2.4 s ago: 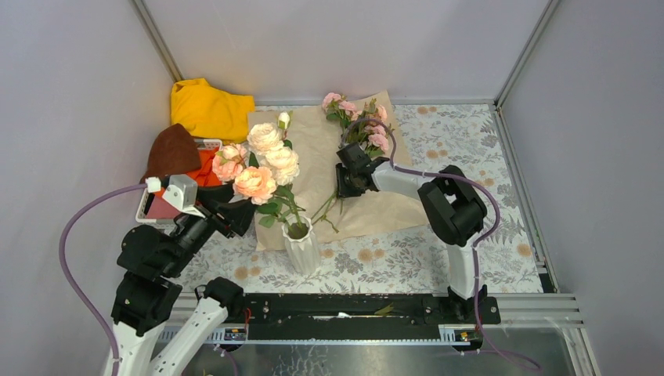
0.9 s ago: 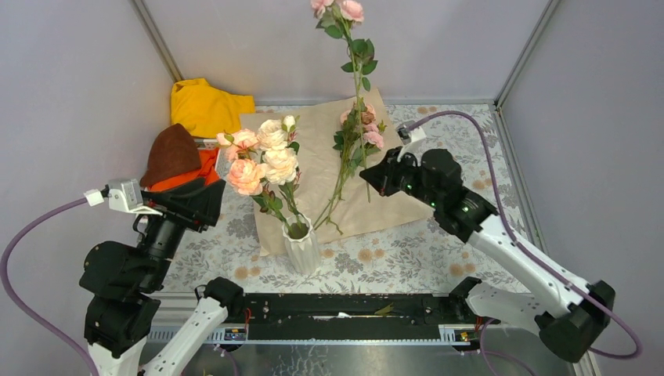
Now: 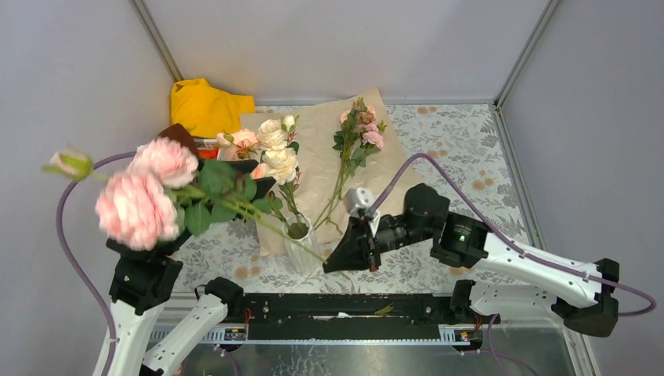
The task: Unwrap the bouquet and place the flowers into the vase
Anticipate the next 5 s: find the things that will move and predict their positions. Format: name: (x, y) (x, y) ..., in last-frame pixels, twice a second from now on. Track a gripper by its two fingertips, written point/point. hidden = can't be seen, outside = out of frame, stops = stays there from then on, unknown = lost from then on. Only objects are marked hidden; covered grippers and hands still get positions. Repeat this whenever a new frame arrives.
pink rose stem with bud: (178, 205) (158, 236) (174, 208) (188, 181) (191, 174) (177, 195) (166, 208) (129, 233) (124, 208) (149, 173) (181, 164)
robot's left gripper: (259, 161)/(275, 176) (251, 170)/(265, 191) (245, 186)/(258, 215) (245, 189)/(257, 220) (238, 198)/(250, 234) (240, 182)/(255, 212) (240, 190)/(242, 194) (215, 211)/(216, 212) (194, 180)/(194, 180) (217, 157)/(217, 157) (233, 160)/(233, 160)
robot's right gripper: (323, 266)/(323, 266) (314, 278)/(314, 278) (317, 270)/(317, 270) (312, 269)/(312, 269) (318, 260)/(318, 260) (306, 278)/(306, 278) (308, 280)/(308, 280) (321, 281)/(323, 240) (371, 216)/(393, 186) (373, 207)/(400, 182) (369, 204)/(397, 181)

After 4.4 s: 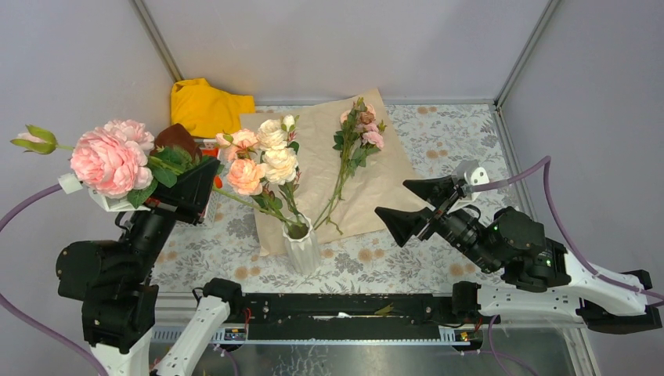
pink rose stem with bud: (143, 175) (180, 164) (181, 163) (184, 166) (197, 188) (205, 178) (237, 189) (267, 201) (274, 208) stops
robot's left gripper: (216, 156)/(216, 156) (233, 160)/(233, 160) (234, 160)/(234, 160) (244, 160)/(244, 160) (258, 186)/(258, 186) (261, 180)/(261, 181) (257, 179)/(266, 193) (254, 177)/(269, 203) (218, 169)/(246, 195) (168, 166)/(198, 172) (188, 167)/(213, 164)
robot's right gripper: (374, 207)/(401, 182) (371, 204)/(400, 180) (354, 206)/(383, 183) (346, 207)/(376, 183) (347, 207)/(377, 183) (341, 208)/(371, 184) (342, 209)/(371, 185) (346, 210)/(376, 186) (348, 207)/(379, 185) (363, 162)/(394, 161) (339, 154)/(361, 155)

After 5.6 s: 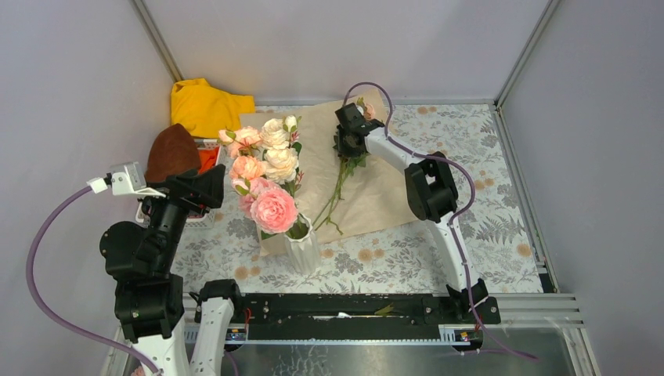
rust-brown rose stem: (347, 159) (353, 161) (361, 138) (363, 128) (375, 98) (390, 110) (398, 124) (332, 138) (310, 117) (301, 138) (294, 159)
long pink rose stem: (351, 164) (354, 173) (363, 185) (362, 194) (360, 213) (365, 245) (368, 272) stops
robot's right gripper: (342, 155)/(347, 155) (354, 160)/(354, 160) (362, 129)/(362, 129) (359, 131)/(359, 131) (373, 93)/(373, 93) (375, 110)/(375, 110) (378, 142)/(378, 142) (322, 155)/(322, 155) (302, 134)/(302, 134) (291, 153)/(291, 153) (293, 175)/(293, 175)

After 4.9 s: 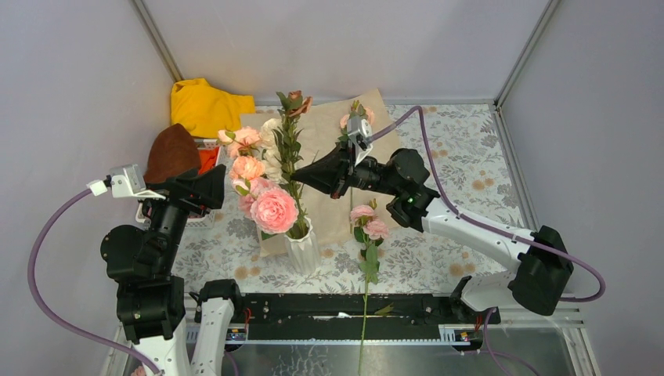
rust-brown rose stem: (294, 158) (300, 163) (305, 172) stops
long pink rose stem: (368, 272) (368, 272) (368, 272) (368, 272) (368, 272) (368, 272) (368, 274) (365, 277) (356, 252) (352, 212) (356, 175)
robot's right gripper: (292, 174)/(292, 174) (297, 181)/(297, 181) (301, 193)/(301, 193) (307, 212)/(313, 197) (327, 205)/(339, 187) (348, 213)/(369, 207) (357, 227)/(376, 224) (361, 231)/(372, 229) (363, 225)/(363, 225) (353, 156)/(353, 156) (363, 116)/(363, 116)

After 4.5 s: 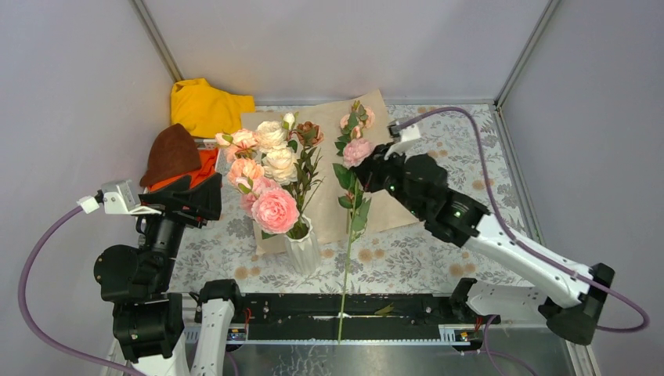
long pink rose stem: (351, 216) (357, 175) (349, 166) (342, 157) (336, 152) (334, 159) stops
robot's left gripper: (189, 174)/(217, 171) (192, 173)/(219, 170) (197, 170)/(222, 167) (199, 170)/(223, 166) (200, 170)/(224, 166) stops
robot's right gripper: (352, 161)/(352, 161) (363, 120)/(363, 120) (379, 74)/(379, 74) (360, 78)/(360, 78) (339, 119)/(339, 119) (334, 135)/(342, 127) (342, 148)/(360, 128) (382, 144)/(405, 128) (373, 126)/(403, 130) (352, 130)/(374, 133) (346, 141)/(364, 141)

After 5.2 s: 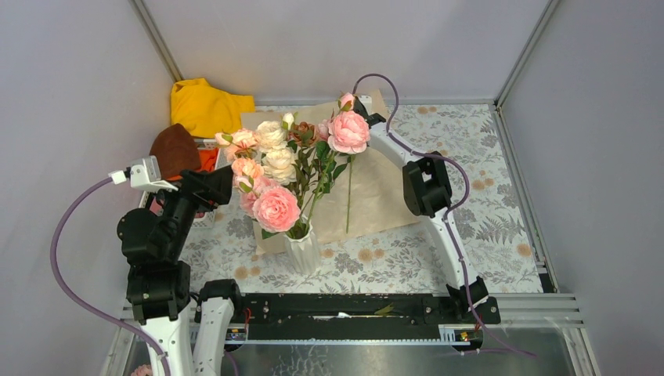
peach rose stem: (354, 156) (355, 160) (370, 163) (395, 133) (412, 107) (373, 108) (318, 117) (284, 126) (283, 127) (282, 129) (290, 133)
robot's right gripper: (351, 142)/(363, 143) (355, 146)/(355, 146) (372, 154)/(372, 154) (393, 122)/(393, 122) (408, 118)/(408, 118) (340, 122)/(340, 122) (305, 151)/(305, 151) (281, 146)/(281, 146) (283, 133)/(283, 133) (283, 149)/(283, 149) (293, 155)/(293, 155)

